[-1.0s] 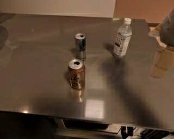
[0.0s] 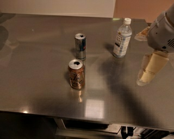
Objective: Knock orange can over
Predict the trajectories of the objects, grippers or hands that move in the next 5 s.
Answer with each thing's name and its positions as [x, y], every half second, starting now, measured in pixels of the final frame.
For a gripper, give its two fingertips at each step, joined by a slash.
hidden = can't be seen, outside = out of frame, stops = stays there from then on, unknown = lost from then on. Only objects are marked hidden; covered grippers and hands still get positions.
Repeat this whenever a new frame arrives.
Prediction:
orange can: [77, 74] [77, 74] [77, 74] [77, 74] [77, 74] [77, 74] [78, 73] [79, 73] [84, 68] [97, 62] [109, 64]
robot gripper: [140, 84]/[135, 38] [116, 85]/[116, 40] [92, 82]/[98, 41] [83, 84]/[91, 44] [75, 86]/[84, 47] [69, 86]/[80, 51] [70, 81]/[78, 54] [70, 77]/[77, 58] [75, 69]/[81, 53] [88, 65]/[92, 51] [102, 69]/[104, 55]

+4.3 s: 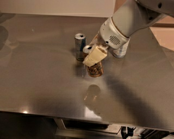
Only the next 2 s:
orange can: [93, 61] [105, 63] [117, 65] [125, 68] [125, 74]
robot gripper: [84, 64]/[88, 49] [97, 68]/[100, 53] [110, 71]/[112, 57] [119, 76]/[120, 62] [120, 82]/[120, 68]

